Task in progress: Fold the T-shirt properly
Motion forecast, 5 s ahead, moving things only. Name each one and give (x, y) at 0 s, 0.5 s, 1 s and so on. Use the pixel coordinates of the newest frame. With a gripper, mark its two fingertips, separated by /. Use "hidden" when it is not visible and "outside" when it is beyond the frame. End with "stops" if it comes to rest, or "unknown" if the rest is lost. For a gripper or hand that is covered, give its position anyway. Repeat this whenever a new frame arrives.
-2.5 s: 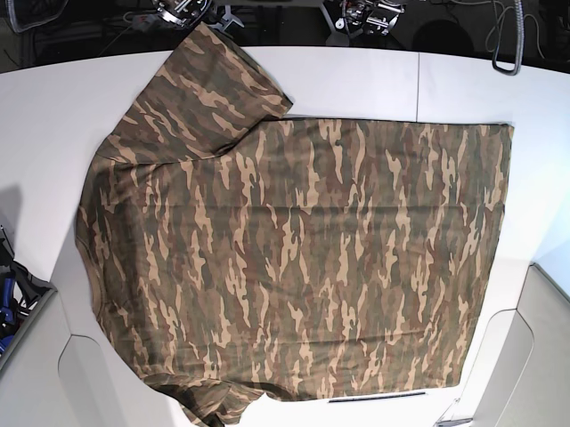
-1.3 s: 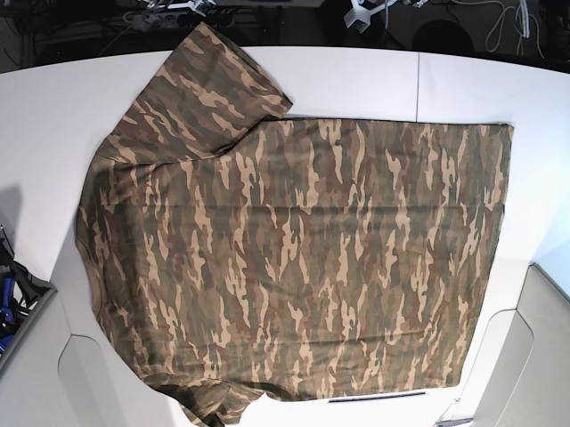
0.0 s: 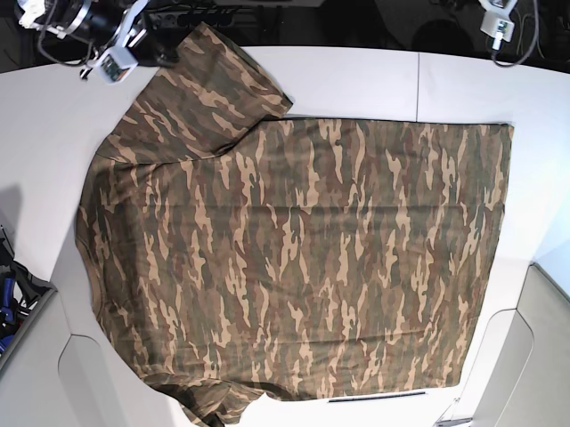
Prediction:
camouflage T-shirt: (285, 244) (285, 244) (285, 244) (285, 244) (285, 244) (285, 243) (285, 248) (285, 267) (289, 295) (290, 304) (289, 305)
robot's left gripper: (450, 11)/(439, 8) (521, 66)/(496, 59) (549, 119)/(523, 113) (529, 119)/(507, 118) (518, 140)/(496, 140) (495, 143)/(492, 143) (511, 160)/(510, 160) (518, 211)/(516, 211) (504, 260)/(502, 260) (499, 274)/(497, 275) (523, 262)/(511, 268)
robot's right gripper: (175, 54)/(174, 55) (132, 83)/(111, 91) (147, 75)/(121, 81) (189, 75)/(164, 79) (220, 70)/(195, 74) (208, 69)/(207, 69) (201, 85)/(200, 85) (167, 181)/(167, 181) (160, 281)/(159, 281) (163, 312)/(157, 311) (147, 280)/(122, 274)

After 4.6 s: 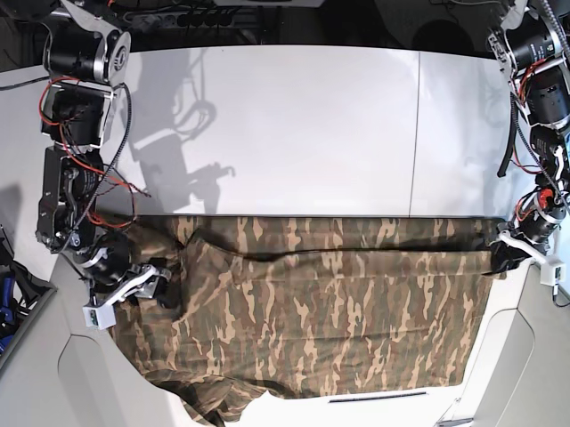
camouflage T-shirt: (290, 305) (289, 305) (289, 305) (289, 305) (290, 302) (287, 278) (278, 228) (272, 188) stops
robot's left gripper: (504, 273)/(493, 275) (524, 256)/(512, 262) (509, 224)/(492, 235) (490, 238)/(470, 249) (477, 248)/(476, 249) (484, 227)/(483, 227) (489, 155)/(488, 154) (477, 118)/(476, 118) (531, 131)/(512, 129) (557, 191)/(532, 189) (516, 235)/(495, 238)
robot's right gripper: (173, 305)/(148, 303) (131, 273)/(106, 265) (76, 245)/(56, 231) (113, 243)/(94, 230) (129, 242)/(128, 241) (106, 213)/(104, 213) (82, 155)/(81, 155) (76, 124)/(75, 124) (43, 156)/(24, 151) (9, 245)/outside (81, 283)/(62, 277)

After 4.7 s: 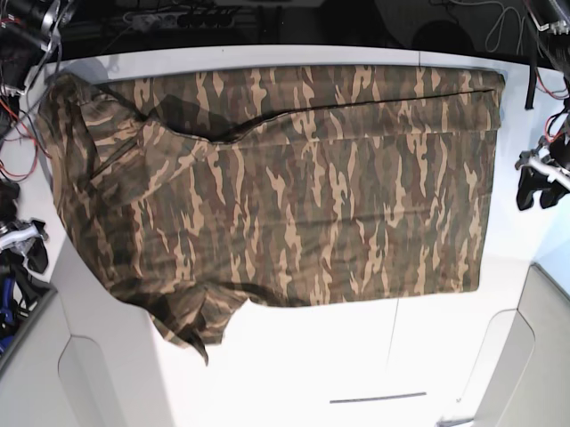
camouflage T-shirt: (270, 185) (270, 185) (270, 185) (271, 185) (273, 184) (268, 166) (264, 152) (264, 152) (265, 151) (265, 151) (264, 142)
robot's left gripper: (540, 210)/(516, 210) (503, 242)/(483, 249) (475, 261)/(455, 268) (454, 267)/(453, 267) (469, 271)/(468, 271) (474, 234)/(472, 234) (462, 207)/(461, 207) (463, 207)/(461, 207) (461, 208)/(460, 208) (462, 208)/(460, 208) (467, 205)/(465, 204)
robot's right gripper: (42, 269)/(23, 263) (86, 274)/(68, 267) (129, 279)/(110, 272) (133, 270)/(132, 270) (112, 278)/(111, 278) (97, 238)/(95, 238) (105, 215)/(85, 215) (121, 271)/(99, 270) (159, 259)/(137, 261) (153, 251)/(152, 251) (113, 231)/(112, 231)

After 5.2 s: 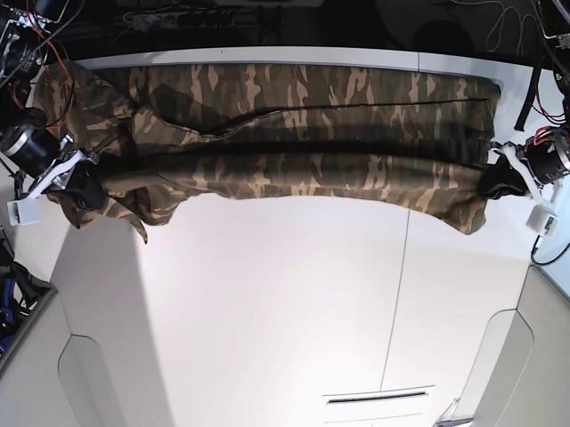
camouflage T-shirt: (264, 136) (265, 126) (265, 126) (265, 125) (265, 126) (269, 130) (276, 136) (244, 134) (225, 133) stops
robot's left gripper: (480, 195)/(479, 194) (479, 158)/(475, 156) (495, 169)/(480, 161) (509, 162)/(482, 156) (504, 138)/(479, 137) (457, 131)/(451, 130) (492, 165)/(490, 165) (422, 177)/(419, 174) (300, 155)/(290, 144) (245, 131)/(226, 105) (245, 130)/(226, 104)
robot's right gripper: (97, 207)/(96, 207) (93, 146)/(92, 146) (85, 155)/(66, 154) (111, 151)/(111, 151) (139, 143)/(139, 143) (138, 151)/(138, 151) (115, 173)/(113, 172) (100, 172)/(88, 171) (78, 168)/(54, 163) (92, 149)/(69, 143) (90, 153)/(67, 146)

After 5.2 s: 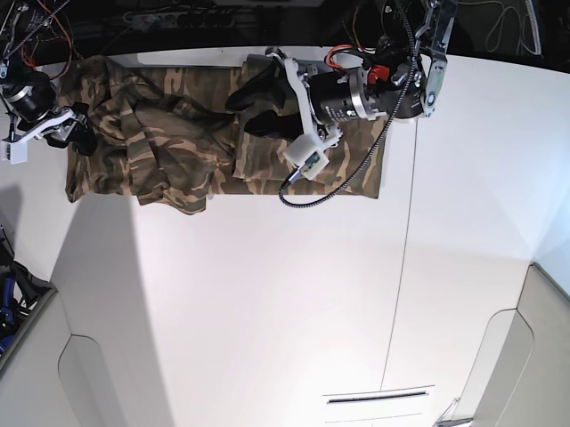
camouflage T-shirt: (222, 132) (226, 132) (200, 140) (204, 150) (243, 157) (240, 157) (239, 154) (239, 154) (237, 151) (235, 147) (240, 147)
robot's left gripper: (246, 129)/(227, 103) (246, 129)/(227, 103) (281, 161)/(259, 136) (321, 148)/(297, 128) (322, 129)/(301, 116) (362, 140)/(342, 132) (340, 132)/(337, 130) (229, 101)/(225, 95) (257, 100)/(253, 96) (300, 115)/(296, 112) (320, 166)/(315, 162)
robot's right gripper: (89, 152)/(66, 145) (129, 150)/(114, 148) (94, 157)/(92, 157) (73, 241)/(72, 241) (250, 186)/(239, 193) (341, 120)/(316, 151) (204, 246)/(204, 246) (204, 279)/(203, 279) (249, 242)/(249, 242) (221, 234)/(221, 234) (205, 214)/(205, 214)

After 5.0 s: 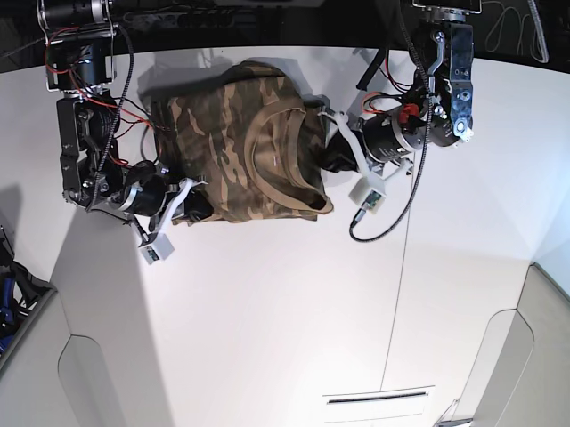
camouflage T-shirt: (240, 147) (237, 153) (233, 159) (230, 183) (234, 198) (241, 195) (246, 189) stops
robot's left gripper: (320, 166)/(315, 162) (304, 148)/(299, 144) (259, 100)/(255, 96) (281, 165)/(277, 162) (300, 232)/(295, 229) (295, 233)/(290, 231) (315, 215)/(310, 211) (346, 97)/(341, 93) outside outside outside
robot's right gripper: (205, 214)/(205, 214) (180, 227)/(180, 227) (189, 252)/(188, 252) (193, 235)/(193, 235) (195, 204)/(195, 204) (216, 173)/(216, 173) (156, 189)/(156, 189) (133, 91)/(132, 92) outside outside outside

